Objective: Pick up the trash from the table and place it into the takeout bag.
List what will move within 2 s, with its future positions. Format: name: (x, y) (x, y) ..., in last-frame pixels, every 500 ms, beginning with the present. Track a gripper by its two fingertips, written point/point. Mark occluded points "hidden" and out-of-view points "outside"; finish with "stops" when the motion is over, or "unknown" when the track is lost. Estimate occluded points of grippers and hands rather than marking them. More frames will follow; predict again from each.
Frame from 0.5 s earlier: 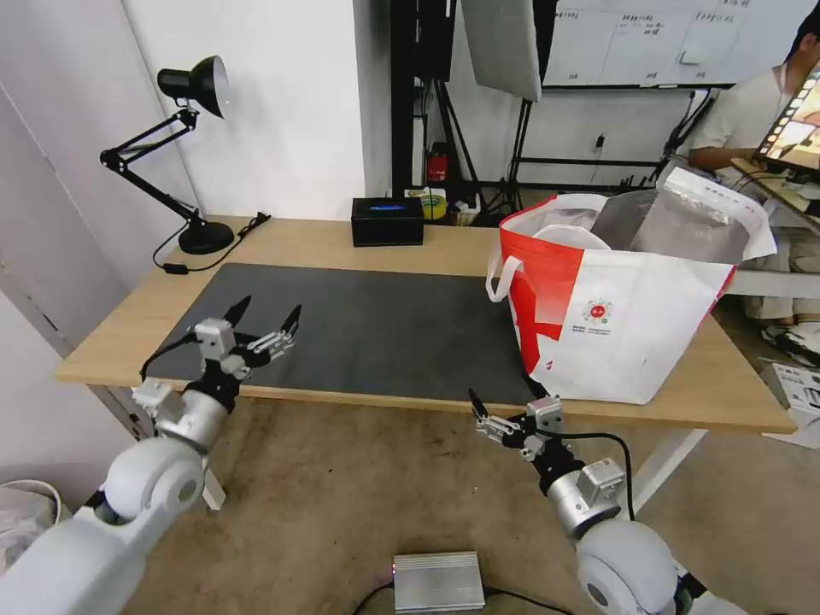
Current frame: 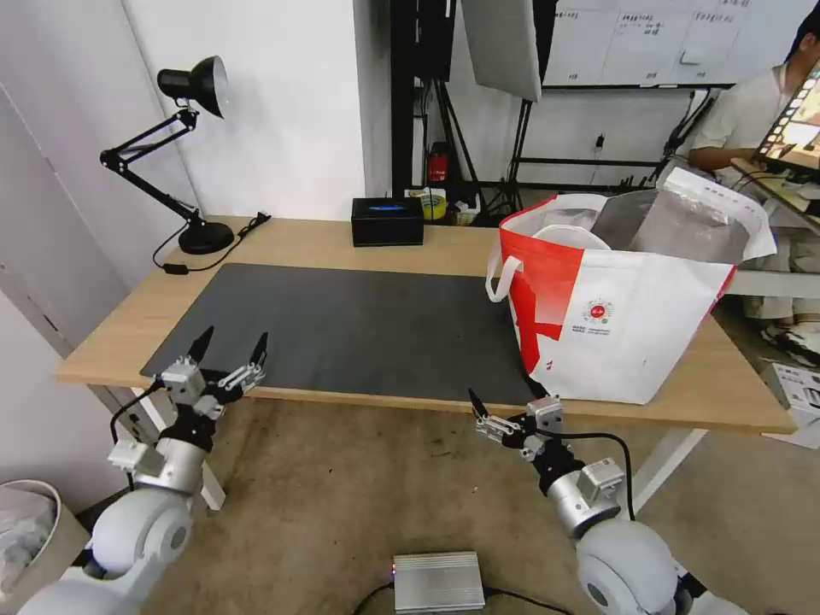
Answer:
robot's left gripper: (210, 332)/(266, 337) (205, 352)/(261, 359) (215, 369)/(269, 378) (222, 371)/(275, 381) (222, 371)/(275, 380)

